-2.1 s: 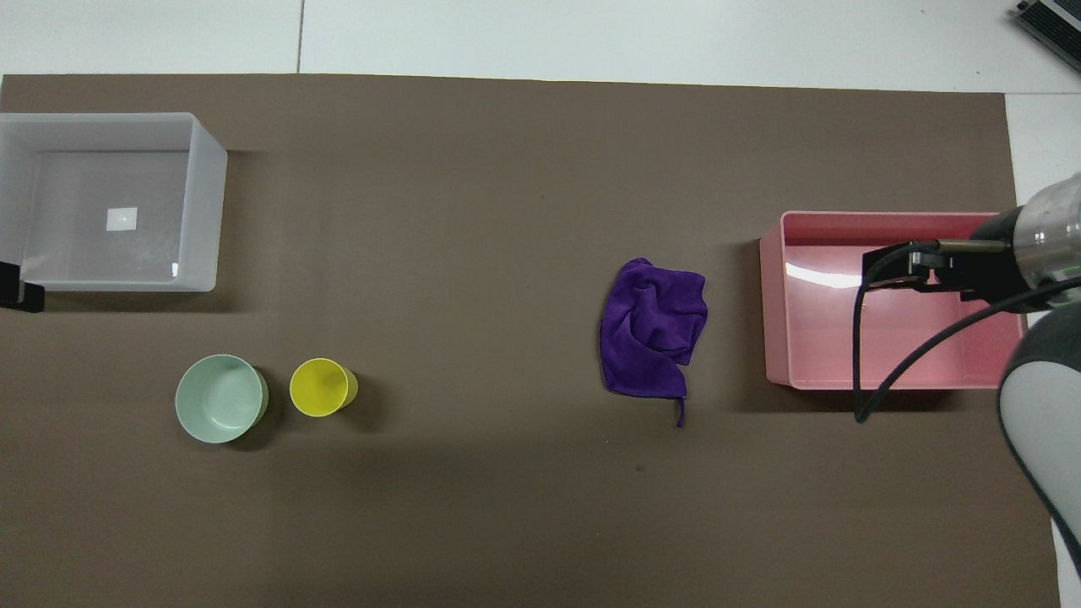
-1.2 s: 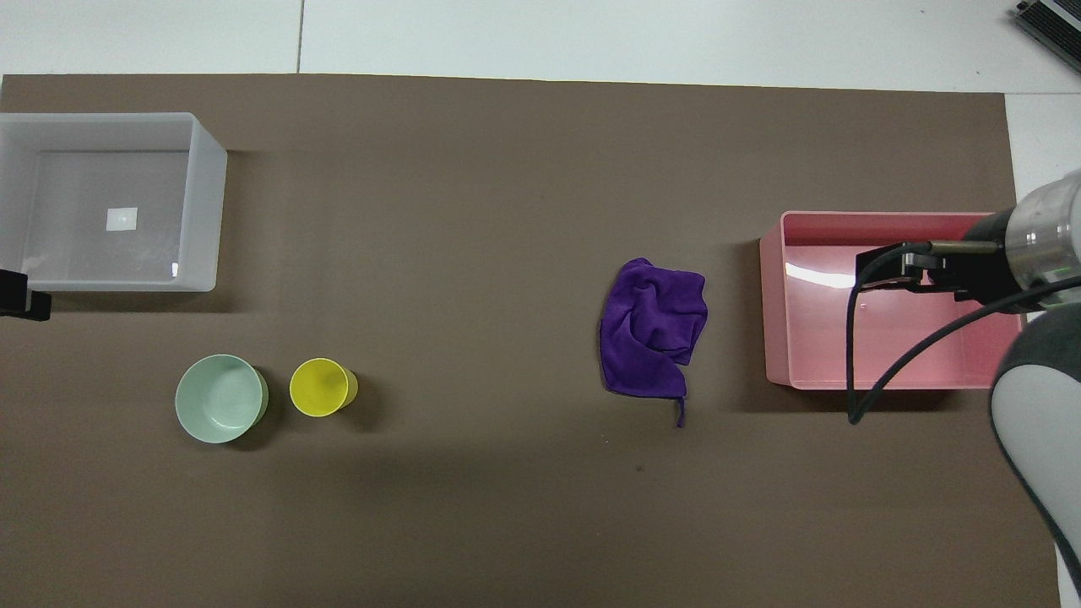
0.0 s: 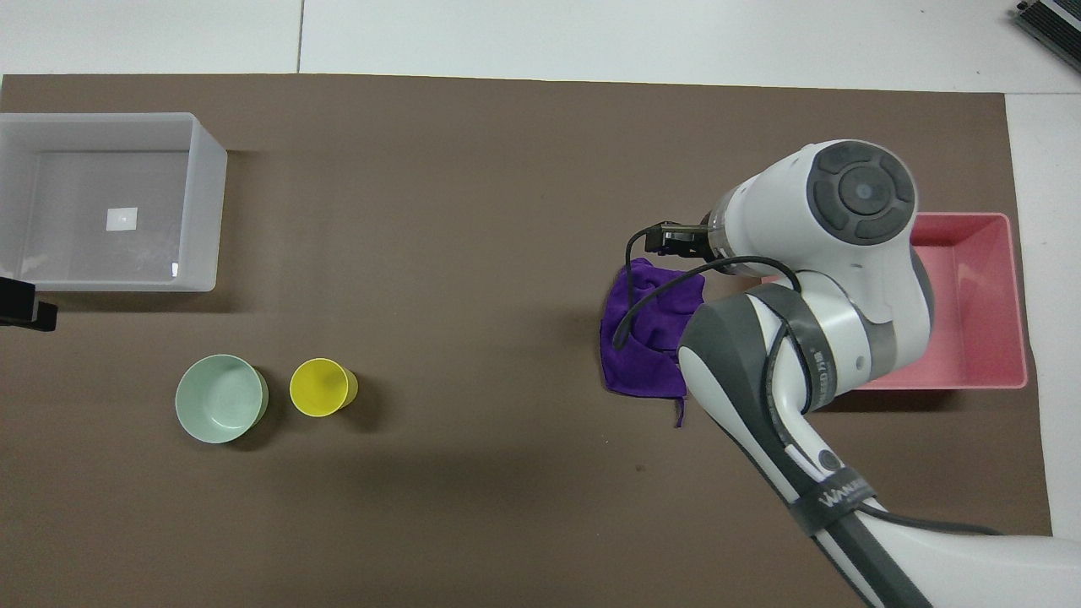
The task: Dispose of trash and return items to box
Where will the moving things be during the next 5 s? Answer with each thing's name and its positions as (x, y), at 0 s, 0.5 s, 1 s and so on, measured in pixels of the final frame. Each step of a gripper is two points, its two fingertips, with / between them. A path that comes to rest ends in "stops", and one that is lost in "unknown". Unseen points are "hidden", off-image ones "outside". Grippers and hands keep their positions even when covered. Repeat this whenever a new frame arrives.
purple cloth: (654, 331) (654, 331) (653, 330) (665, 324) (718, 313) (795, 303) (875, 292) (841, 304) stops
pale green bowl: (221, 399) (221, 399) (221, 399) (221, 399) (223, 404) (158, 364) (42, 287) (37, 191) (111, 216) (122, 216) (122, 216)
robot's left gripper: (41, 316)/outside (77, 339)/outside (137, 381)/(60, 395) (206, 408)/(149, 421) (209, 417)/(195, 421) (144, 400)/(142, 401) (7, 307)/(5, 307) (11, 207)/(9, 208) (86, 232)/(85, 232) (71, 201)/(34, 217) (179, 226)/(116, 249)
robot's right gripper: (734, 254)/(665, 247) (702, 272)/(641, 270) (680, 294)/(623, 294) (666, 297)/(647, 296) (726, 280)/(721, 280) (848, 269)/(842, 268) (907, 258)/(902, 257) (913, 262)/(875, 253) (935, 267)/(852, 245) (919, 267)/(832, 248) (931, 259)/(841, 244)

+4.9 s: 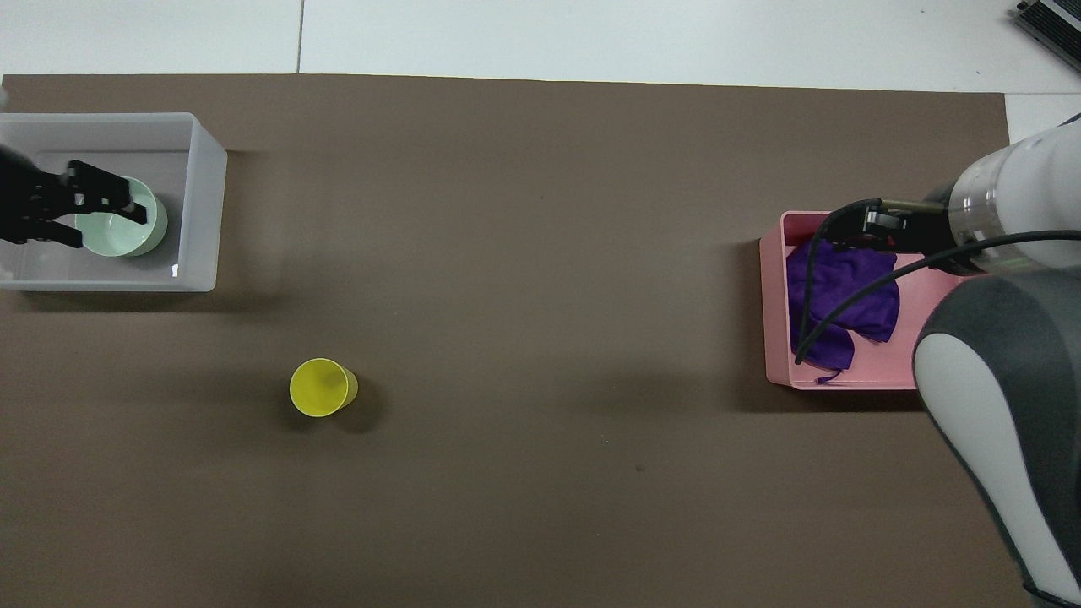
yellow cup: (323, 387) (323, 387) (323, 387) (323, 387) (314, 375) (181, 289) (44, 212) (117, 208) stops
robot's left gripper: (140, 216)/(79, 238) (341, 356)/(277, 362) (320, 379)/(257, 386) (320, 392)/(297, 395) (298, 381)/(295, 381) (163, 302)/(160, 302) (25, 215)/(23, 216) (96, 223)/(94, 224) (101, 214)/(74, 228) (75, 180)/(6, 209) (108, 243)/(16, 262)
robot's right gripper: (930, 258)/(841, 242) (957, 283)/(861, 267) (983, 305)/(886, 291) (985, 309)/(889, 295) stops

